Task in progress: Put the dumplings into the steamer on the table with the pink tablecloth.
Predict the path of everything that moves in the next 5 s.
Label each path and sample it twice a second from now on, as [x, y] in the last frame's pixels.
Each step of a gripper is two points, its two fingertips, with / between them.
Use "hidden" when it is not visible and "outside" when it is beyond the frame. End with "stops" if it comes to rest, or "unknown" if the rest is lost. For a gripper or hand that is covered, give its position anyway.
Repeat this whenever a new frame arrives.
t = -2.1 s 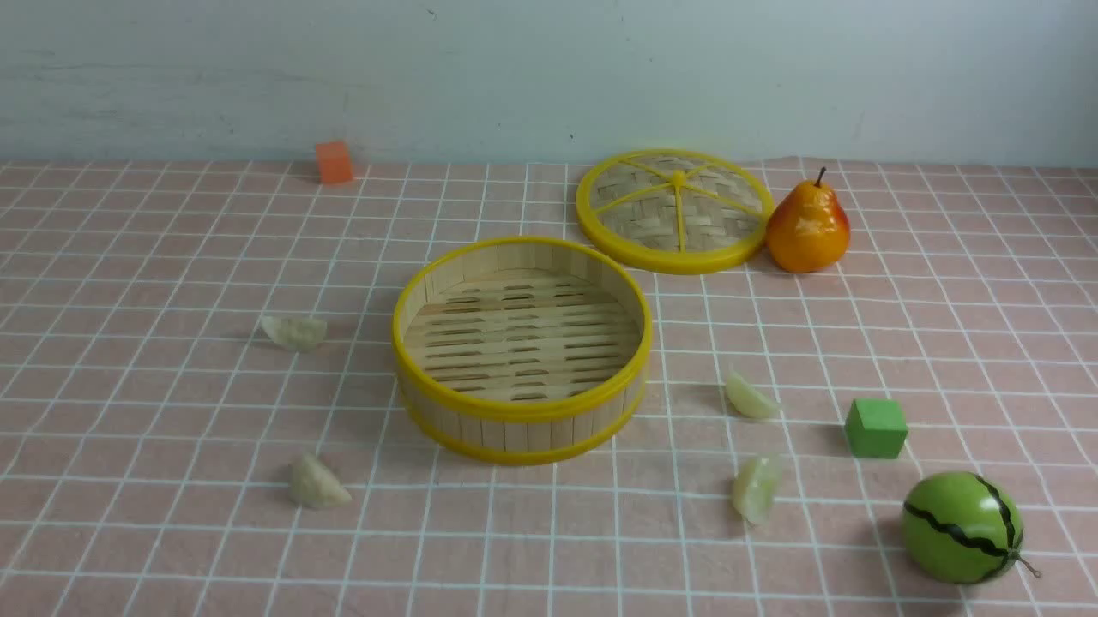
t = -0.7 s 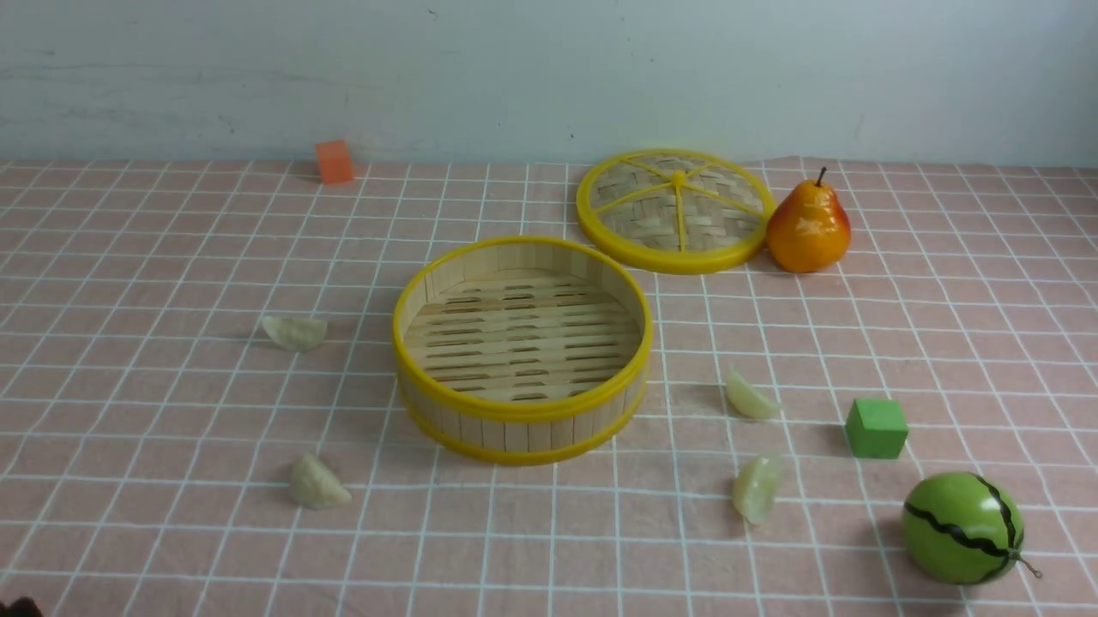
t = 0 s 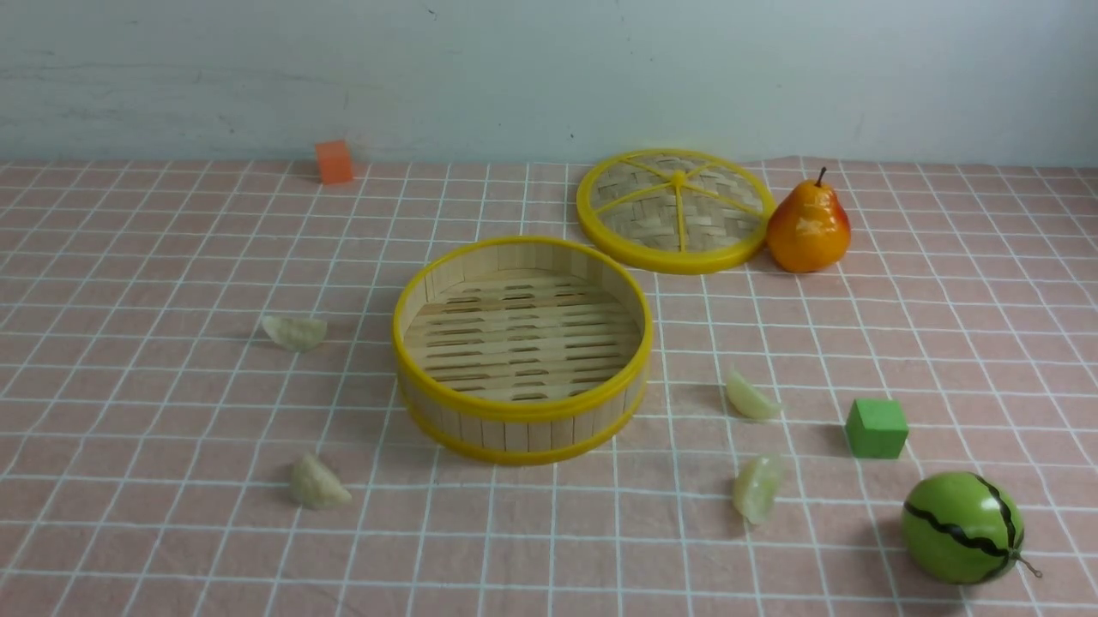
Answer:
pale dumpling: [295, 331] [295, 331] [295, 331] [295, 331] [295, 331] [362, 257] hidden [468, 321] [467, 319] hidden hidden
pale dumpling: [317, 482] [317, 482] [317, 482] [317, 482] [317, 482] [317, 482] [317, 482] [317, 482] [317, 482] [356, 455] [427, 406]
robot's left gripper: outside [75, 217]/[75, 217] [238, 306]/[238, 306] [280, 315]/[336, 294] [287, 339]/[330, 323] [332, 232]/[356, 228] [466, 315]/[493, 317] [323, 250]/[390, 255] [292, 450]/[356, 438] [306, 431]/[343, 427] [446, 308]/[479, 306]
robot's right gripper: outside outside outside [971, 609]/[975, 608] [964, 606]/[969, 606] [963, 604]/[969, 602] [956, 597]/[963, 596] [953, 598]/[962, 597] [942, 598]/[953, 596] stops

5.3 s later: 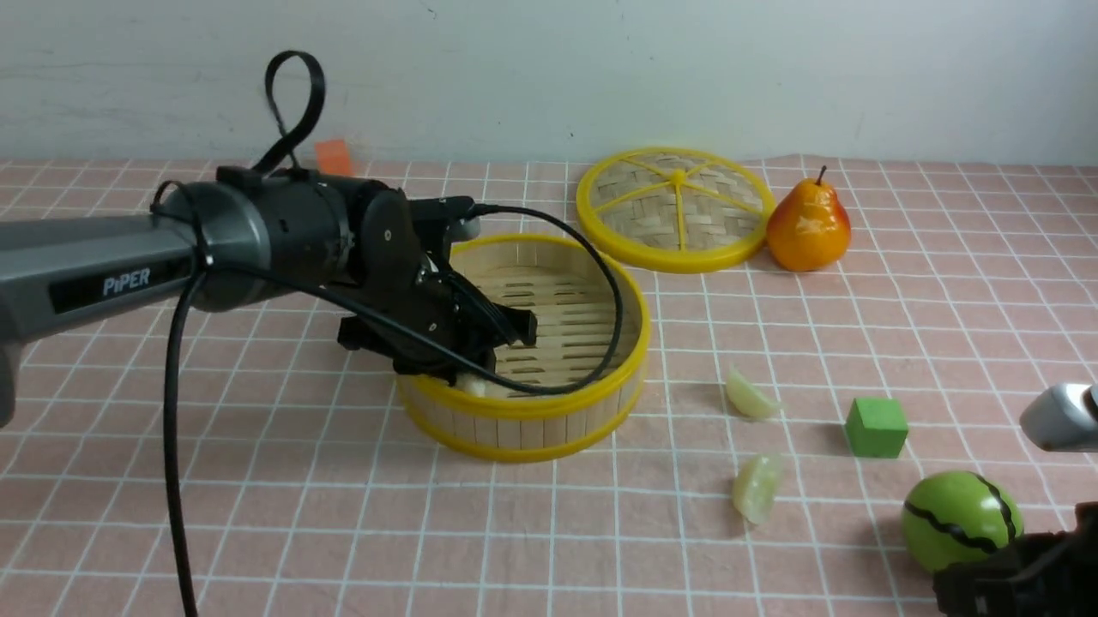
pale green dumpling: [751, 396] [751, 396] [751, 396] hidden hidden [554, 264] [551, 288] [540, 307] stops
pale green dumpling: [757, 488] [757, 488] [757, 488] [757, 488] [757, 488] [757, 488] [757, 488] [757, 488] [757, 488] [750, 473] [716, 393]
robot's left gripper: [469, 370]/[499, 370] [364, 159]/[424, 160] [99, 336]/[99, 336] [105, 574]/[105, 574] [104, 549]/[104, 549] [106, 536]/[106, 536] [107, 535]/[107, 535] [111, 547]/[111, 547] [117, 550]/[119, 550] stops
robot's right gripper: [938, 596]/[949, 594] [917, 510]/[943, 508] [768, 403]/[811, 389] [727, 424]/[774, 402] [743, 356]/[766, 344] [570, 269]/[591, 254] [554, 341]/[585, 309] [676, 218]/[741, 179] [741, 559]/[801, 527] [729, 477]/[779, 466] [740, 418]/[782, 406]

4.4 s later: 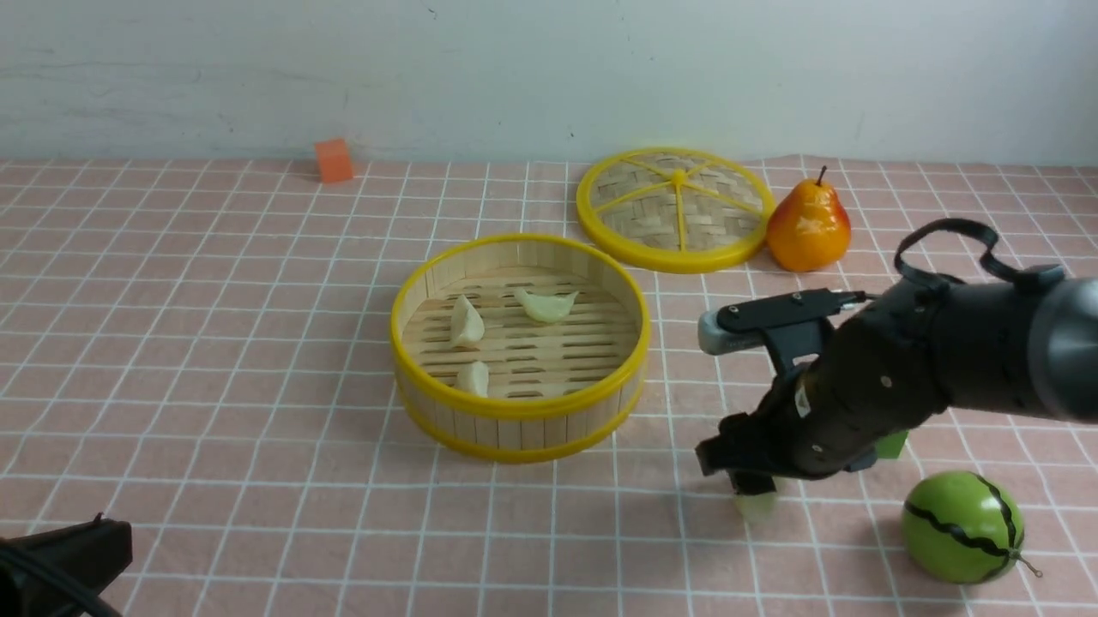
pale green dumpling: [757, 488] [723, 409] [597, 315] [581, 339] [568, 358] stops
robot's right gripper: [729, 477]/[790, 462] [747, 451]/[788, 439] [567, 298]/[604, 282] [537, 354]/[581, 332] outside [989, 263]/[990, 262] [982, 431]/[984, 431] [953, 567]/[956, 565] outside outside outside

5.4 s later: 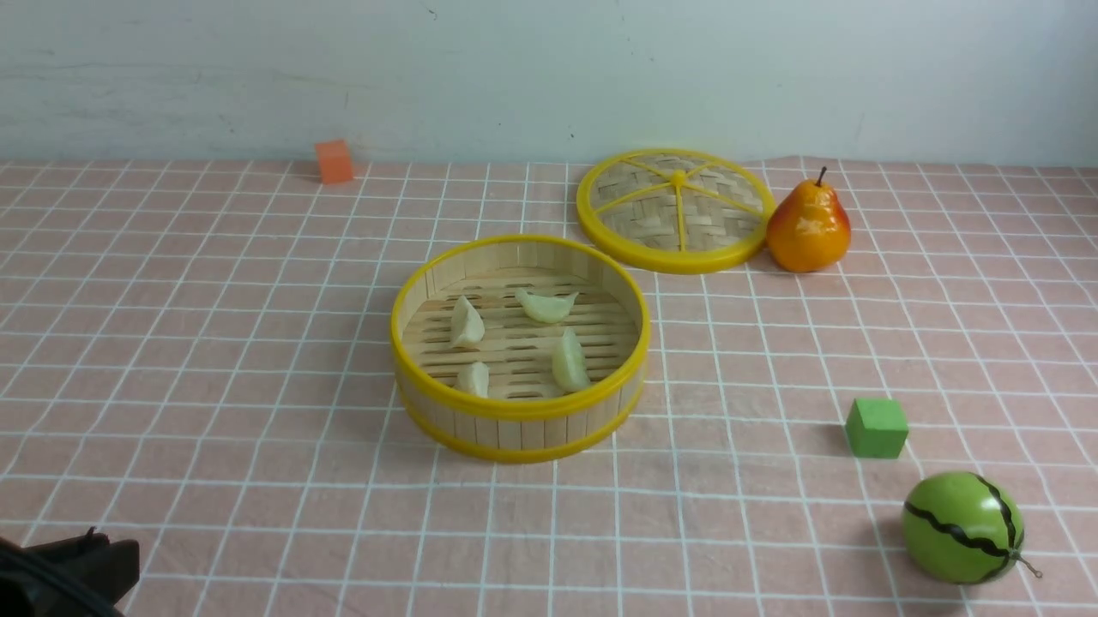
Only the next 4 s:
robot's left gripper: [107, 556]/[131, 563] [97, 558]/[121, 564] outside outside outside outside stops

